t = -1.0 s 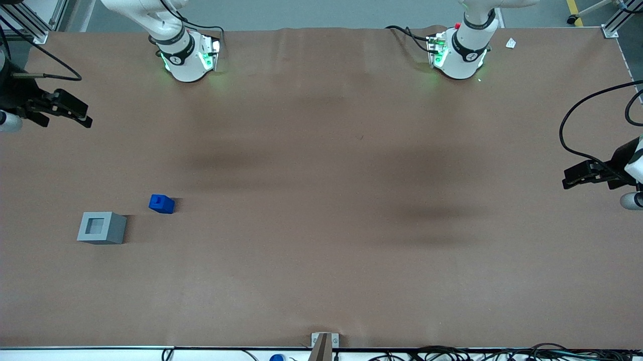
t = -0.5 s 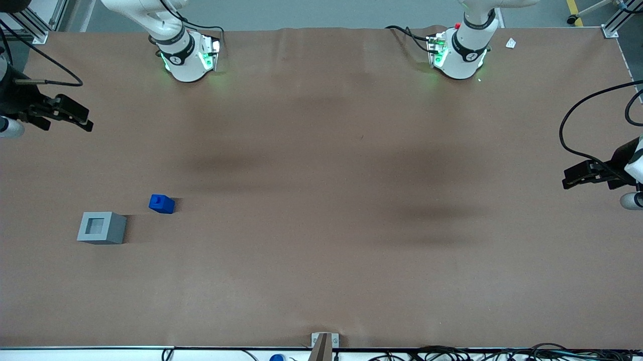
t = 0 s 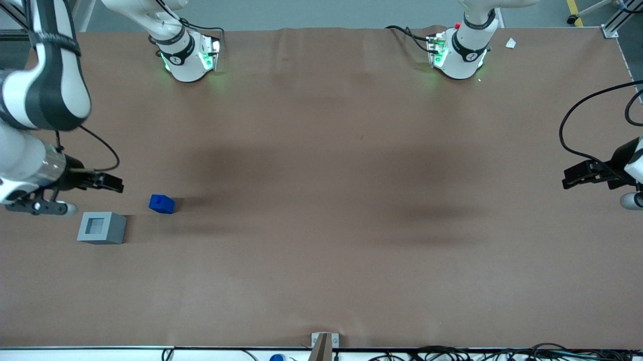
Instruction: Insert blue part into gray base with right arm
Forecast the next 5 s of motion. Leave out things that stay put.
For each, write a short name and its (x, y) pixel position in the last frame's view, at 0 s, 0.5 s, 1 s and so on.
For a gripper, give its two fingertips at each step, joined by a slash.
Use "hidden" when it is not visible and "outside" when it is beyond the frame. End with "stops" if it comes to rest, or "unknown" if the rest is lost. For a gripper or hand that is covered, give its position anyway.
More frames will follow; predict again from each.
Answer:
blue part: (162, 204) (162, 204) (162, 204) (162, 204) (161, 204) (126, 213) (86, 218) (87, 219) (87, 220) stops
gripper: (88, 186)/(121, 188) (117, 200)/(145, 203) (139, 201)/(160, 202) (147, 201)/(166, 202) (151, 202)/(165, 203) (116, 209)/(130, 212) (75, 215)/(91, 216) (76, 217)/(91, 217) (75, 219)/(91, 219) stops

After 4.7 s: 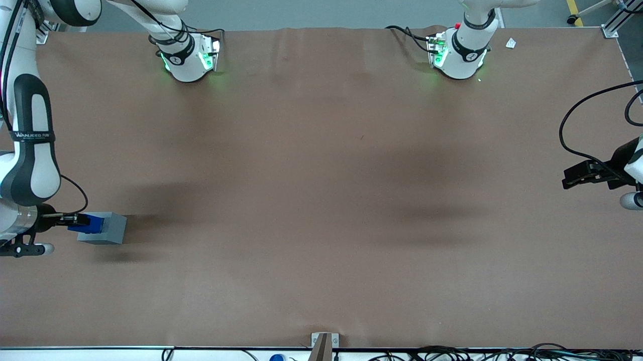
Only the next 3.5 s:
gripper: (73, 222)/(88, 222) (73, 222)/(89, 222) (74, 222)/(89, 222) (75, 223)/(90, 223) (75, 223)/(91, 223) (66, 223)/(96, 221) (30, 191)/(69, 188) (38, 150)/(79, 148)

